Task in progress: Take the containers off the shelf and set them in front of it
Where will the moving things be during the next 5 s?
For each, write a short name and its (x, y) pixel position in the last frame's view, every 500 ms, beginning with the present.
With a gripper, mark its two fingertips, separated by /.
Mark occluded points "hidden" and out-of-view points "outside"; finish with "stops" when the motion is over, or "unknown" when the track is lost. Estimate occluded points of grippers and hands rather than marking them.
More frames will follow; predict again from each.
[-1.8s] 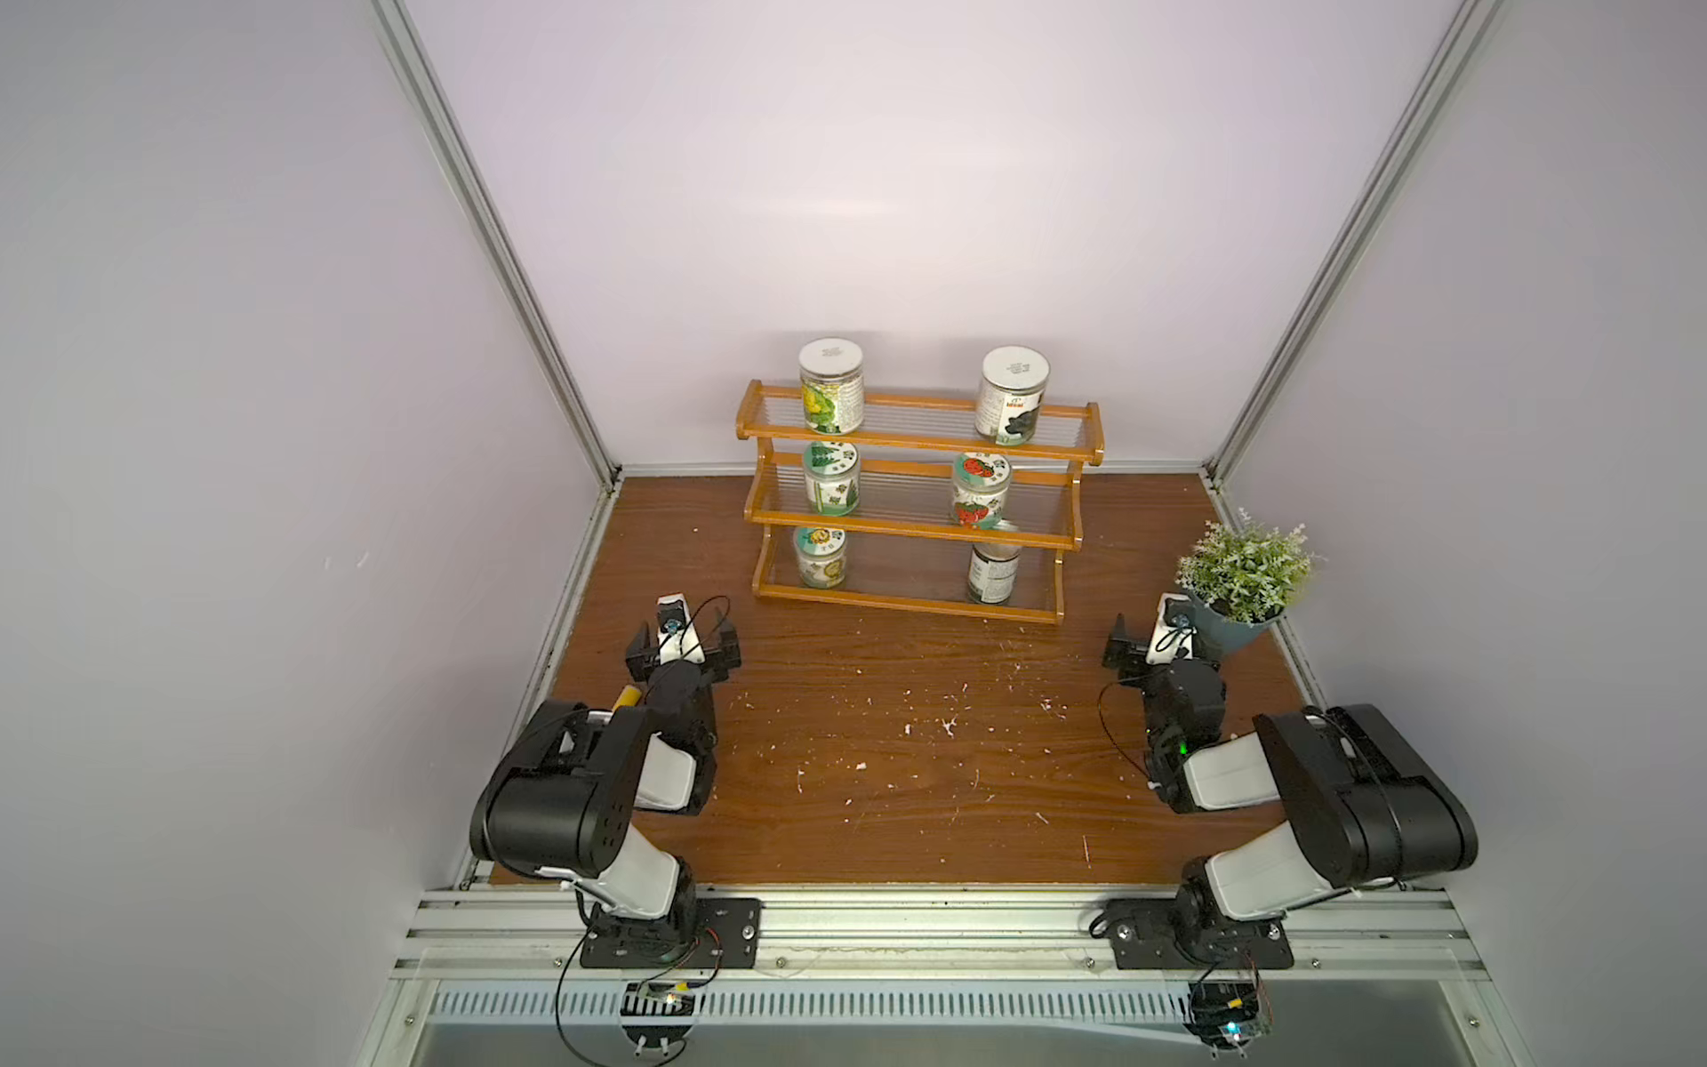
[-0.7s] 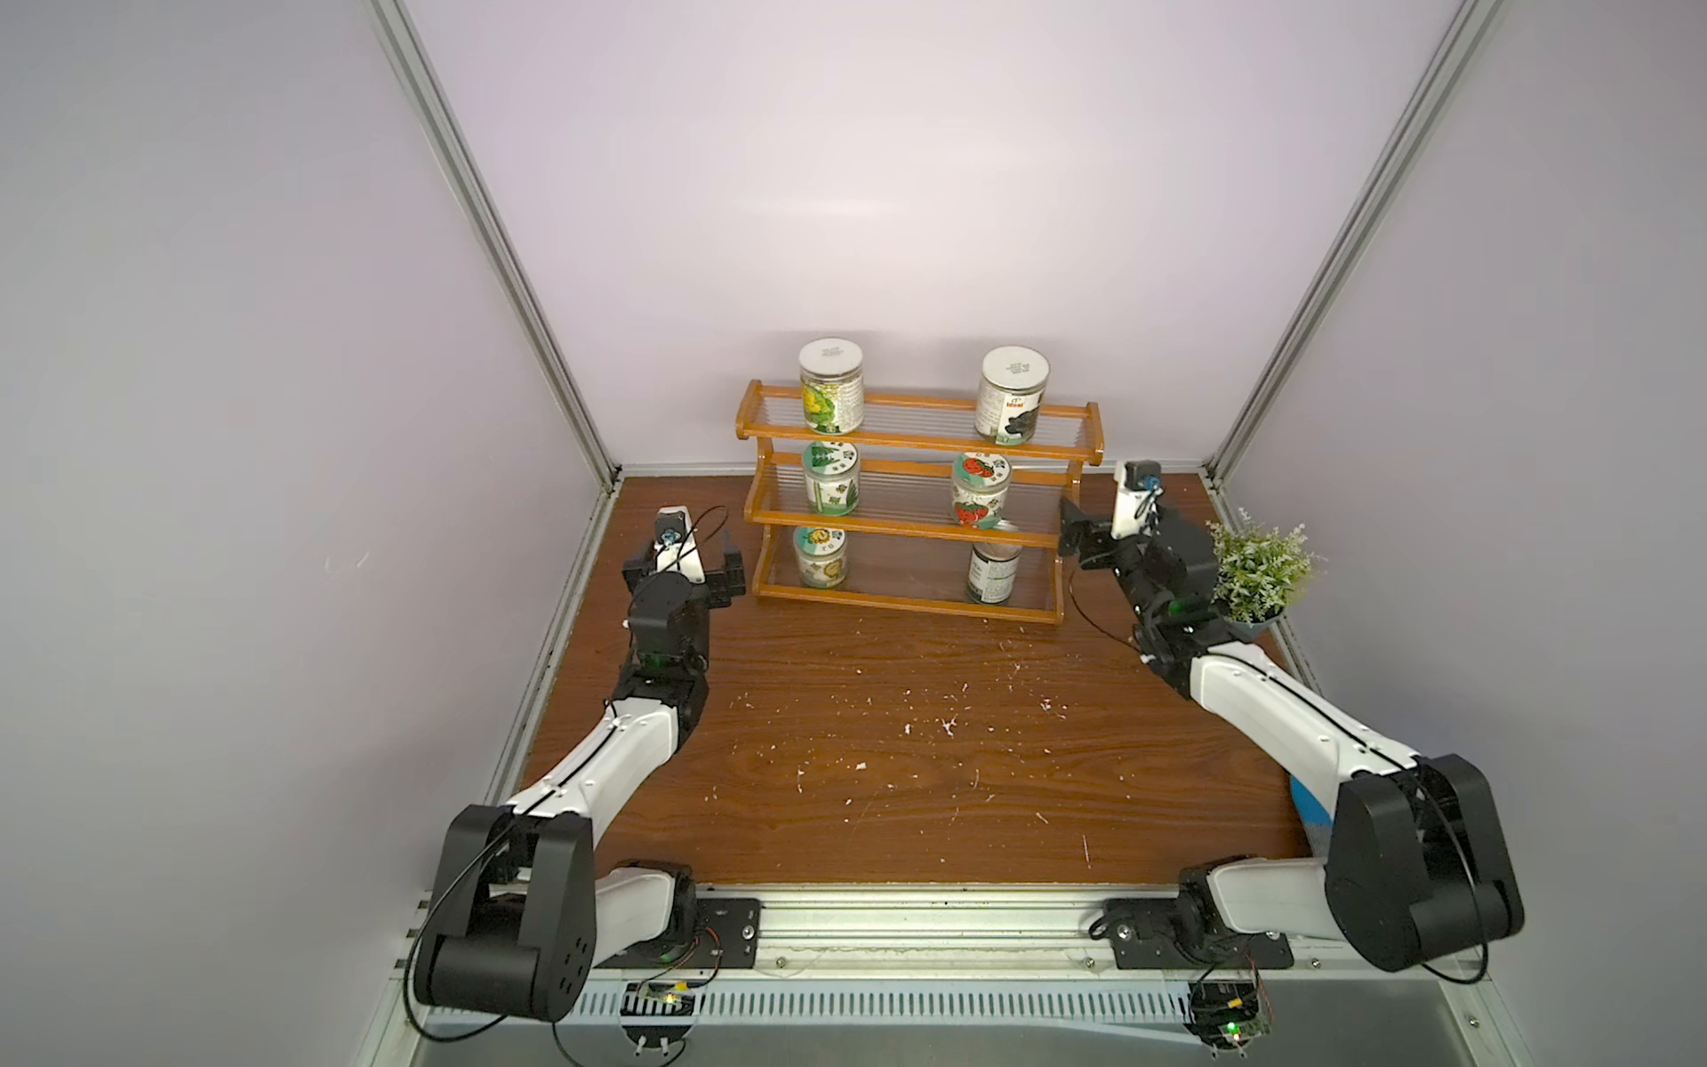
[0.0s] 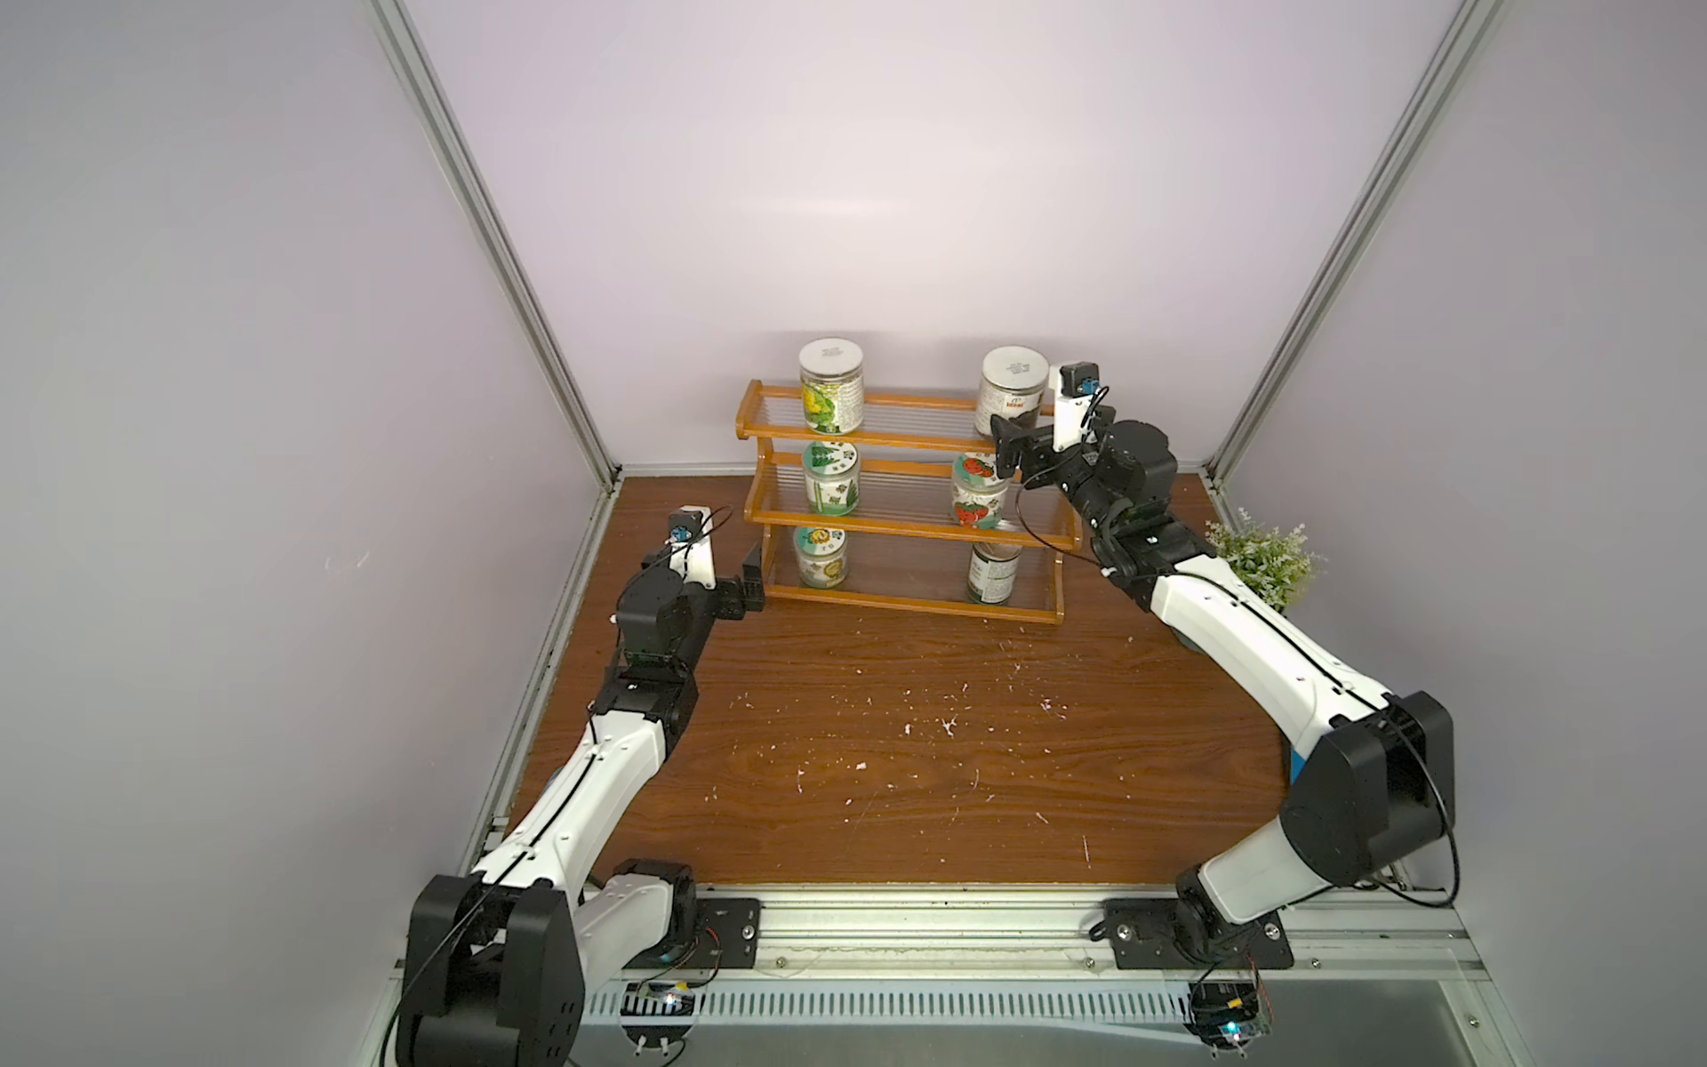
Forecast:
white-lidded jar with dark label: (1011, 395) (1011, 395) (1011, 395) (1009, 391) (1016, 394) (1027, 400) (1029, 504) (1026, 616) (1046, 668) (1065, 667) (1052, 656)
robot's right gripper: (994, 415)/(1062, 397) (979, 403)/(1046, 385) (985, 395)/(1053, 381) (1002, 387)/(1030, 382) (993, 390)/(1029, 382) (1011, 404)/(1052, 393) (1019, 506)/(1059, 487) (1010, 652)/(1046, 630) (1026, 675)/(1065, 662) (1054, 667)/(1093, 664) (1034, 648)/(1073, 646)

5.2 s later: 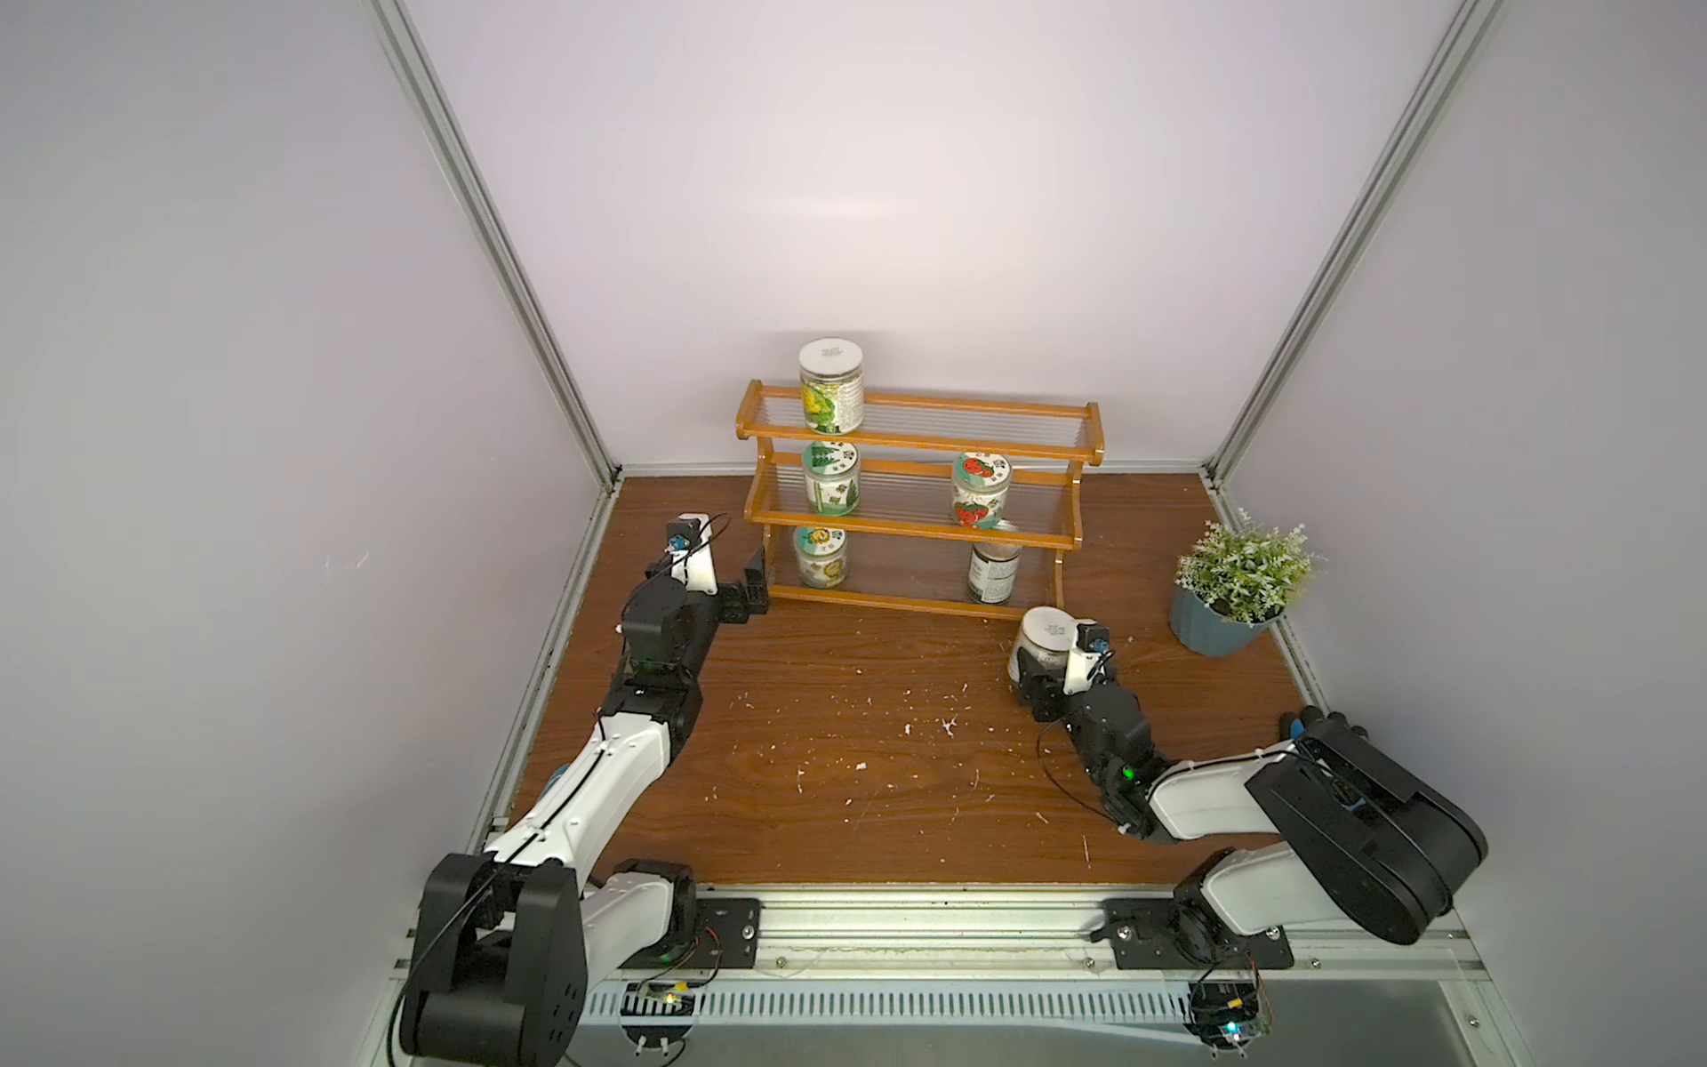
white-lidded jar with yellow label: (832, 387) (832, 387) (832, 387) (832, 387) (832, 387) (832, 387) (832, 387) (832, 385) (828, 392) (831, 434) (871, 582)
robot's left gripper: (695, 546)/(763, 550) (695, 547)/(763, 550) (695, 547)/(763, 551) (695, 548)/(764, 551) (714, 468)/(783, 480) (765, 407)/(829, 430) (792, 360)/(855, 388) (806, 352)/(865, 376) (814, 354)/(864, 375) (809, 385)/(863, 414) (848, 551)/(897, 590)
robot's right gripper: (1023, 652)/(1070, 650) (1027, 664)/(1091, 668) (1033, 658)/(1098, 667) (1043, 647)/(1113, 656) (1008, 615)/(1083, 610) (1002, 611)/(1077, 601) (1003, 607)/(1078, 598) (1005, 605)/(1081, 596) (1015, 600)/(1091, 593) (1022, 594)/(1098, 589) (1036, 588)/(1112, 584)

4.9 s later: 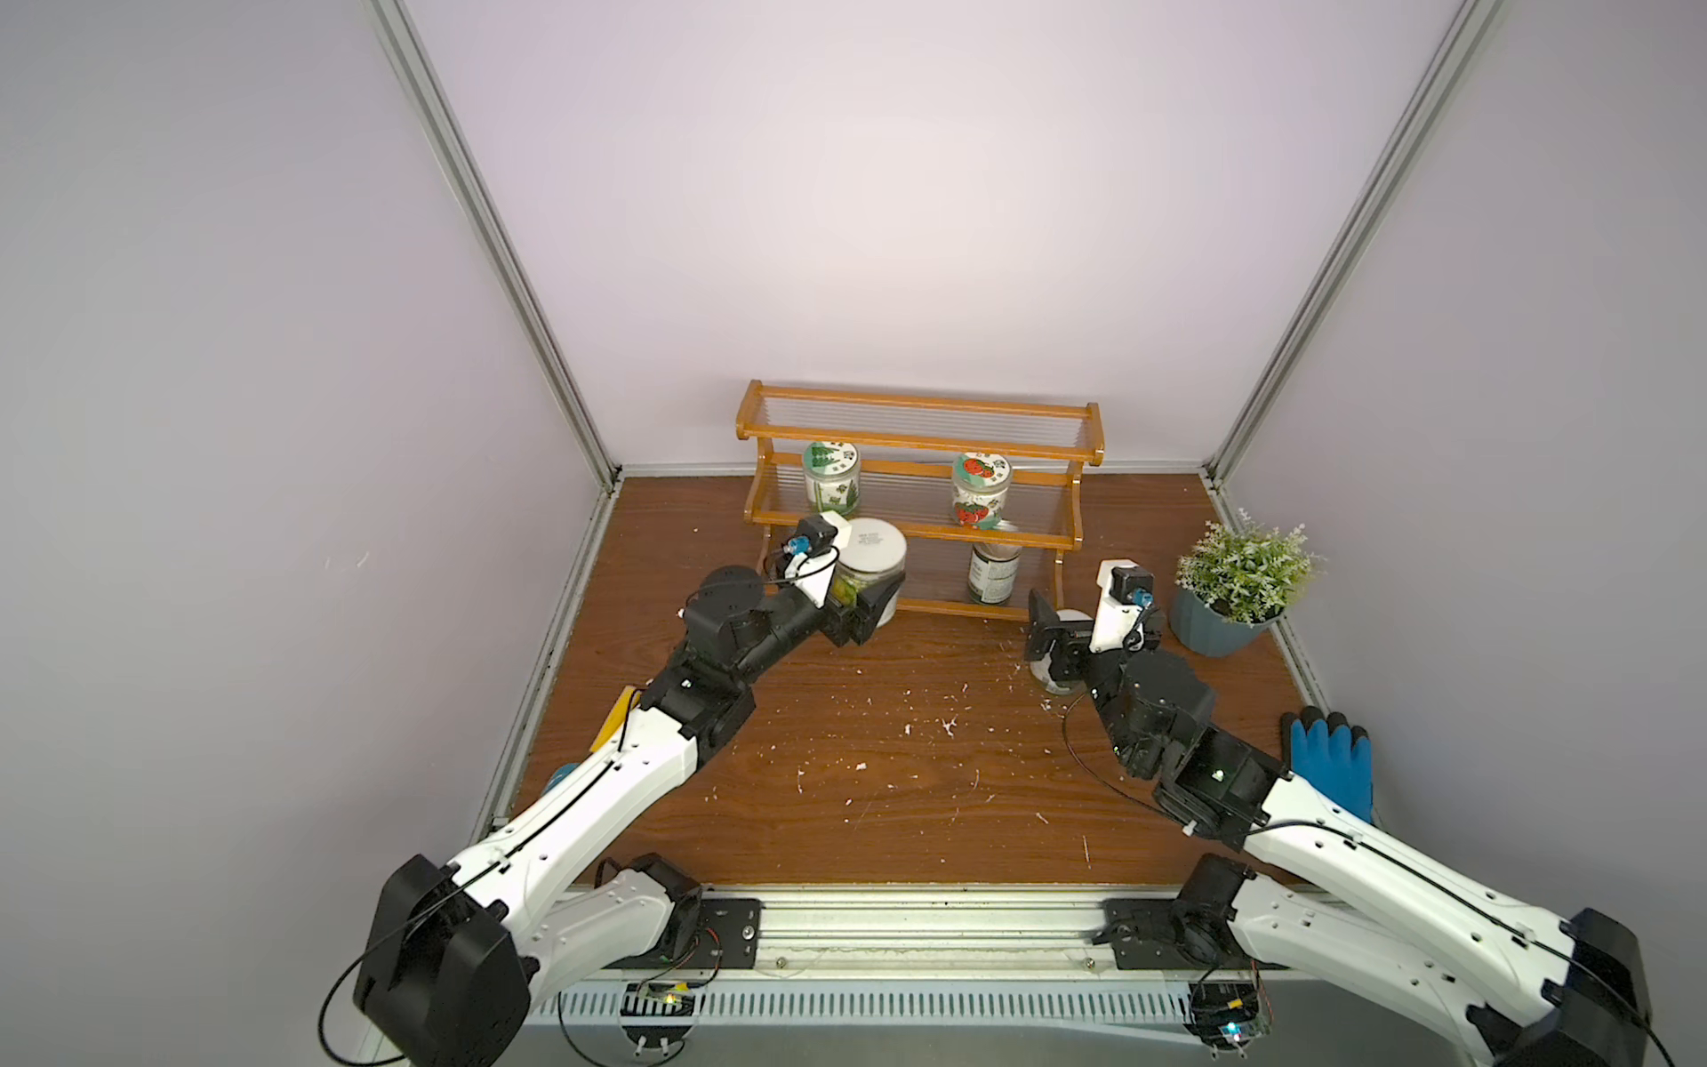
white-lidded jar with yellow label: (870, 571) (881, 644) (907, 668) (912, 658) (912, 649) stops
robot's left gripper: (848, 534)/(898, 573) (868, 614)/(912, 651) (890, 640)/(932, 676) (899, 626)/(942, 661) (909, 618)/(951, 652) (901, 610)/(944, 640) (894, 606)/(945, 639) (887, 598)/(941, 633) (870, 564)/(930, 600) (833, 556)/(894, 587) (821, 558)/(875, 585)
robot's right gripper: (1032, 589)/(1109, 585) (1045, 593)/(1121, 591) (1043, 603)/(1119, 600) (1049, 612)/(1124, 609) (1048, 610)/(1123, 606) (1045, 608)/(1121, 604) (1045, 606)/(1120, 602) (1043, 606)/(1117, 601) (1005, 578)/(1077, 566) (980, 539)/(1047, 522) (962, 522)/(1025, 505)

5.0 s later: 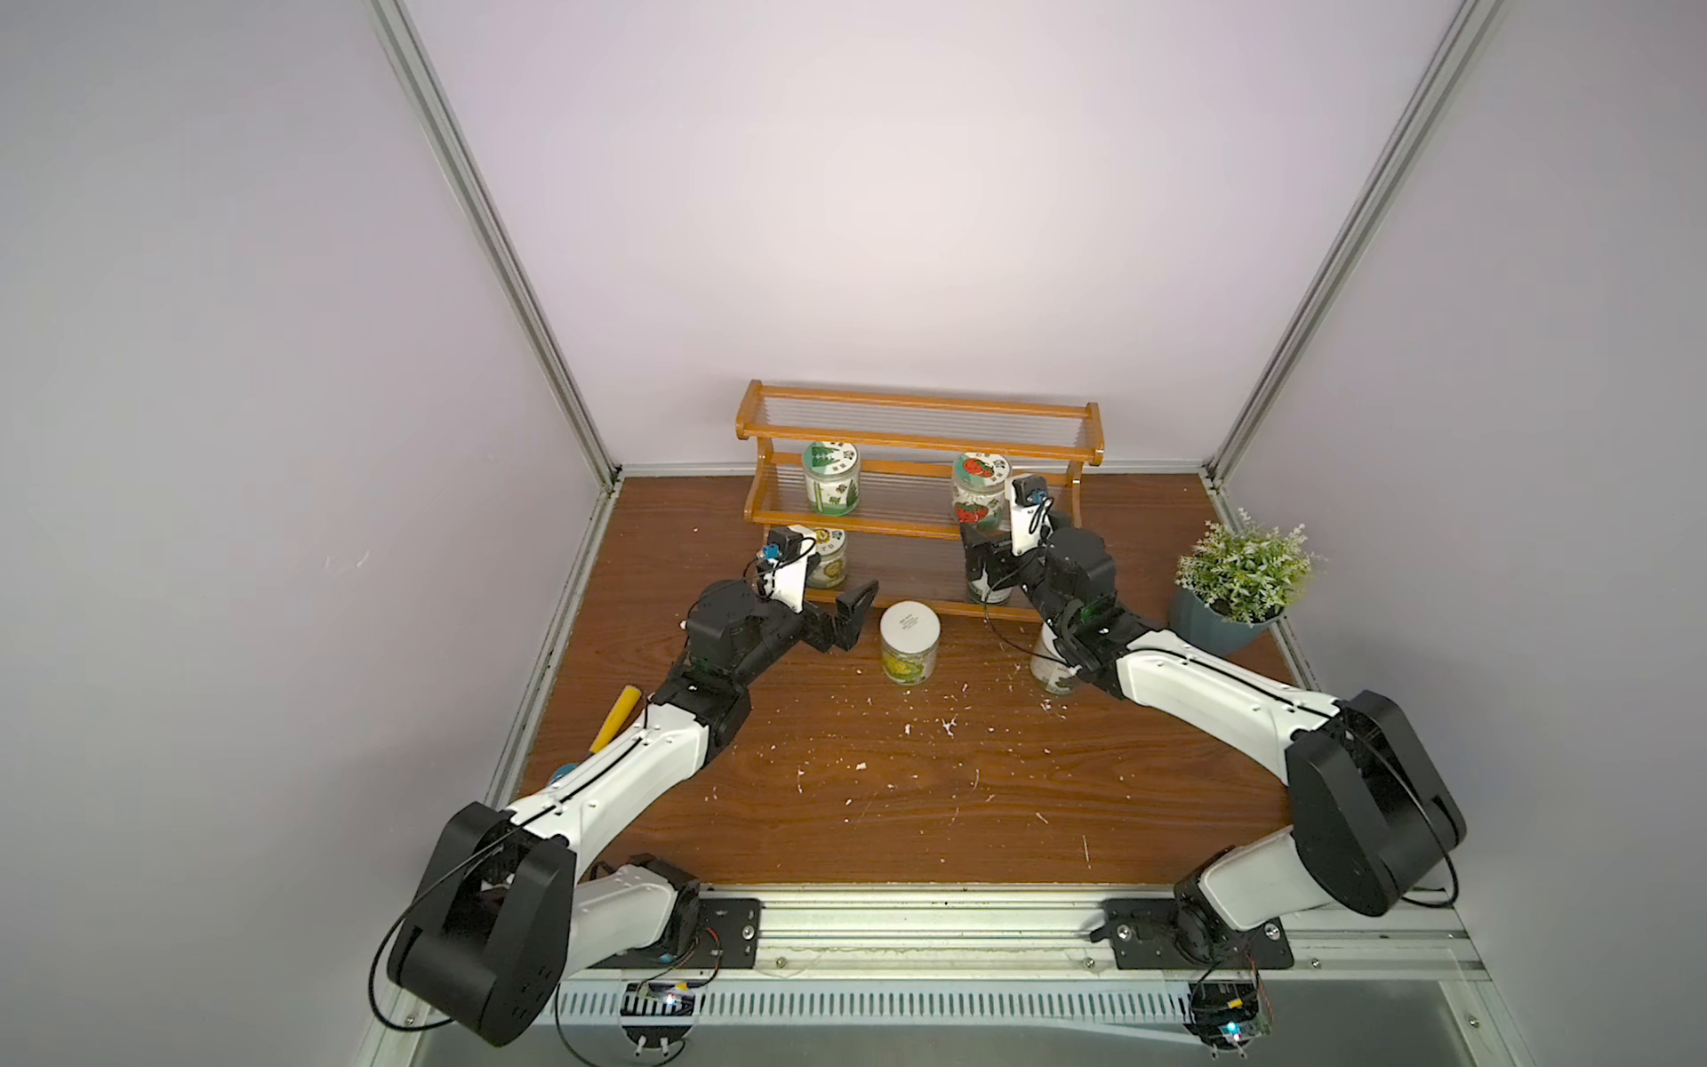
jar with red tomato label: (979, 488) (979, 488) (976, 487) (972, 485) (973, 488) (982, 497) (983, 501) (978, 498) (974, 496) (988, 508) (1000, 561)
robot's right gripper: (963, 522)/(1026, 505) (952, 502)/(1015, 486) (948, 497)/(1009, 483) (954, 489)/(1000, 479) (955, 491)/(998, 480) (968, 499)/(1009, 489) (968, 508)/(1008, 497) (948, 492)/(1005, 477) (941, 483)/(994, 472) (951, 490)/(1003, 480) (968, 545)/(1021, 528)

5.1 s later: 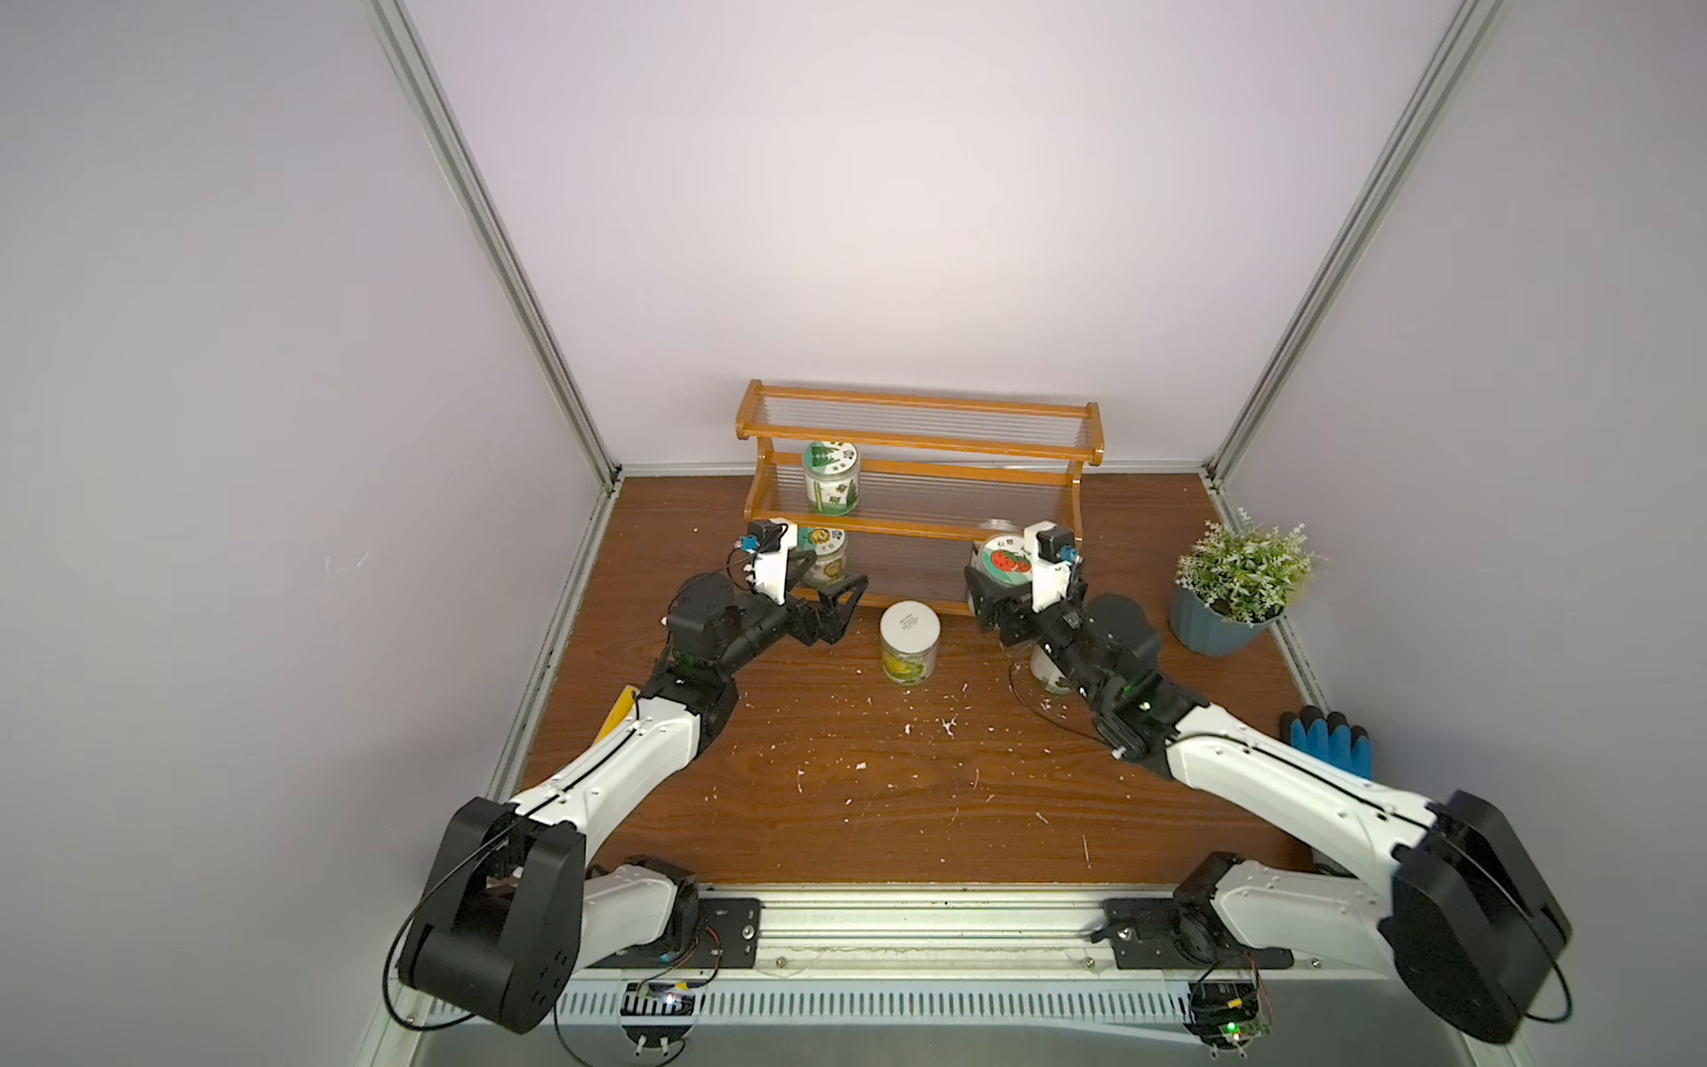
jar with red tomato label: (1003, 576) (1032, 686) (1065, 723) (1079, 721) (1073, 711) (1075, 713) (1075, 718) (1075, 718) hidden hidden hidden
robot's left gripper: (816, 555)/(865, 580) (816, 551)/(865, 577) (816, 552)/(865, 578) (816, 551)/(865, 577) (815, 551)/(864, 577) (813, 550)/(863, 576) (811, 548)/(861, 574) (790, 541)/(847, 558) (787, 515)/(847, 530) (791, 480)/(852, 496) (800, 468)/(860, 484)
robot's right gripper: (969, 568)/(1023, 548) (995, 679)/(1049, 657) (1035, 713)/(1093, 706) (1059, 704)/(1118, 709) (1051, 692)/(1108, 698) (1040, 689)/(1107, 694) (1047, 682)/(1116, 688) (1030, 652)/(1102, 649) (966, 630)/(1037, 610) stops

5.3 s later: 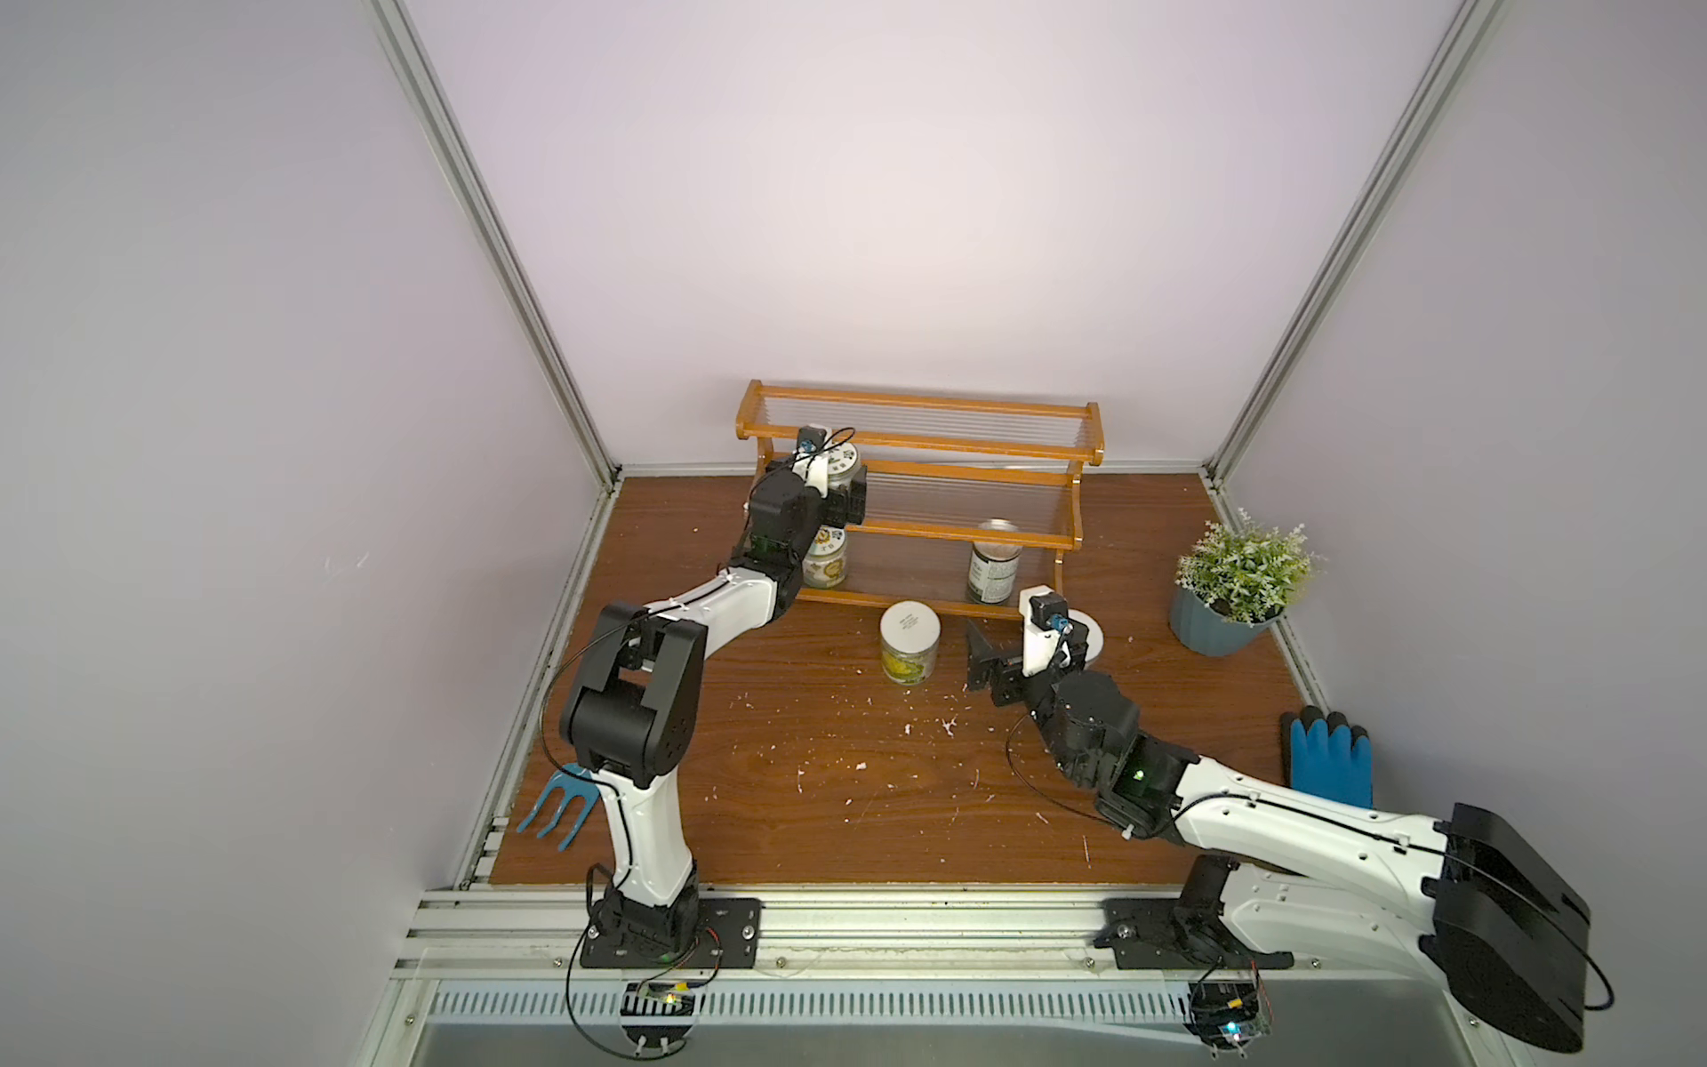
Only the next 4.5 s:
jar with green leaf label: (835, 477) (835, 479) (835, 484) (841, 539) (849, 606) (873, 677) (894, 706) (909, 710) stops
robot's left gripper: (806, 454)/(867, 469) (814, 456)/(864, 468) (814, 460)/(865, 475) (805, 503)/(858, 519) (828, 580)/(881, 611) (858, 662)/(904, 701) (877, 677)/(921, 716) (899, 677)/(938, 720) stops
robot's right gripper: (965, 622)/(1035, 604) (966, 621)/(1036, 603) (968, 619)/(1038, 602) (975, 614)/(1045, 599) (989, 608)/(1060, 595) (1004, 602)/(1076, 591) (1007, 599)/(1080, 589) (1023, 590)/(1097, 583) stops

